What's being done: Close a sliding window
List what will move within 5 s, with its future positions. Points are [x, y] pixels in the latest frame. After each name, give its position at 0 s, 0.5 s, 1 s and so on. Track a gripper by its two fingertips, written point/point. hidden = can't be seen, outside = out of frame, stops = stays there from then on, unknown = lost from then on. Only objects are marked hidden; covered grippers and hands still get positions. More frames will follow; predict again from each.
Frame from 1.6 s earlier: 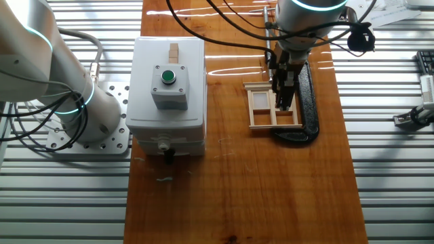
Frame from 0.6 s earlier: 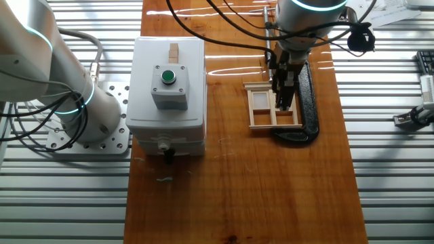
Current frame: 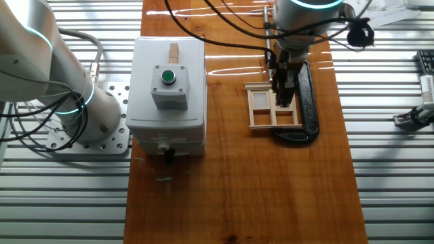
gripper: [275, 72]/[280, 103] [275, 81]/[278, 97] [276, 89]/[276, 89] [276, 89]/[276, 89] [277, 89]/[277, 89] [275, 89]/[275, 89] [278, 89]/[278, 89] [273, 91]/[273, 91] [262, 98]/[262, 98] stops

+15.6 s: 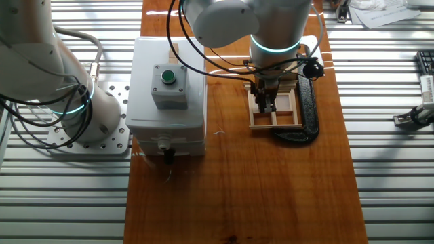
wooden sliding window sash: [261, 104] [261, 105] [261, 106] [262, 108] [262, 110] [262, 111] [262, 113] [262, 114] [262, 116] stops
gripper: [262, 108]/[262, 108] [262, 110]/[262, 110] [262, 111]/[262, 111] [262, 112]/[262, 112] [262, 113]/[262, 113] [262, 115]/[262, 115] [262, 117]/[262, 117] [262, 118]/[262, 118] [262, 120]/[262, 120] stops

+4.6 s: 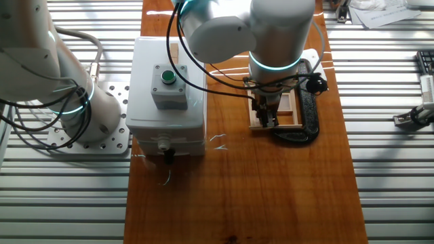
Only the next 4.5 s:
gripper: [263, 122]/[263, 122] [263, 122]/[263, 122] [263, 122]/[263, 122] [263, 122]/[263, 122] [263, 123]/[263, 123] [265, 121]/[265, 121] [268, 118]/[268, 118] [270, 112]/[270, 112] [275, 99]/[275, 99] [278, 98]/[278, 98]

